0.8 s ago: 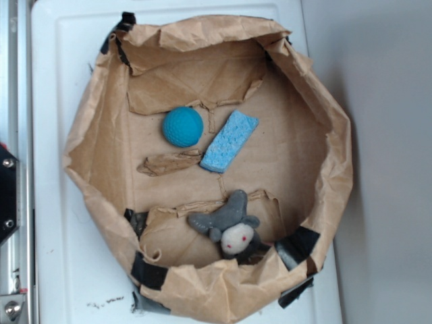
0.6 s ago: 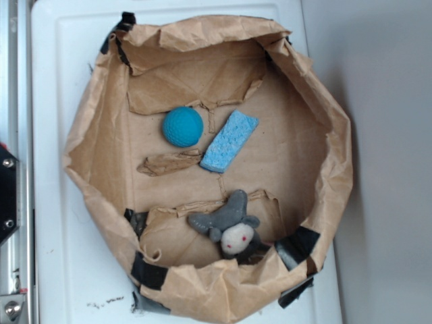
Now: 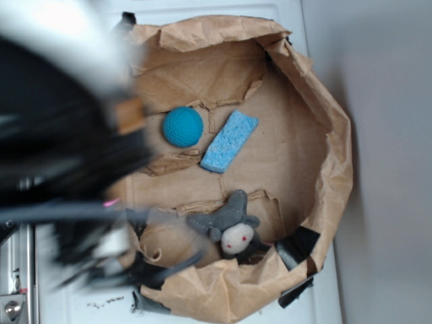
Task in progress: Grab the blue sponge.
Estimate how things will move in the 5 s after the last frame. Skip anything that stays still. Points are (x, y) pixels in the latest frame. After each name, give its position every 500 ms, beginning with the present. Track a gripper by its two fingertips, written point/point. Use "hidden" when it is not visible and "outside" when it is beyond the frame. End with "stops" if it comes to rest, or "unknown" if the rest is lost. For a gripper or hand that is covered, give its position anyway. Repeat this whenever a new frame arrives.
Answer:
blue sponge: (229, 142) (229, 142) (229, 142) (231, 141) (223, 155) (220, 161) (220, 161) (215, 166) (204, 177) (199, 182) (199, 182)
teal dimpled ball: (182, 127) (182, 127) (182, 127) (182, 127) (180, 128) (178, 128) (178, 128) (175, 130) (162, 141) (151, 141) (140, 133)
brown wood piece: (169, 163) (169, 163) (169, 163) (169, 163) (169, 163) (168, 163) (168, 163) (167, 164) (159, 171) (156, 169) (157, 162)
black robot gripper: (113, 240)/(120, 113) (136, 222)/(143, 95) (218, 200)/(212, 90) (278, 183)/(261, 88) (276, 175)/(257, 85) (268, 164)/(246, 75) (266, 147)/(243, 57) (244, 159)/(222, 76) (217, 187)/(193, 99) (214, 197)/(189, 105) (226, 196)/(203, 100)

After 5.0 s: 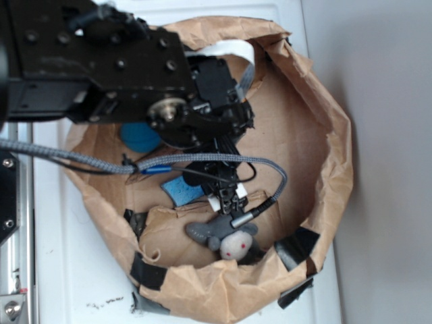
blue sponge: (199, 182) (199, 182) (200, 181) (200, 181) (200, 181) (200, 181) (200, 181) (202, 183) (203, 185) (204, 184) (207, 185)
gray plush animal: (226, 233) (223, 235) (224, 236) (231, 234) (232, 234) (232, 234) (232, 234) (232, 238) (232, 241) (235, 240) (236, 238)
black robot gripper: (226, 196)/(203, 100) (216, 218)/(193, 121) (232, 215)/(212, 122) (276, 179)/(260, 93) (276, 162)/(258, 72) (273, 164)/(251, 65) (235, 185)/(216, 89) (224, 201)/(206, 110) (214, 217)/(195, 132) (228, 211)/(210, 132) (234, 198)/(215, 134)

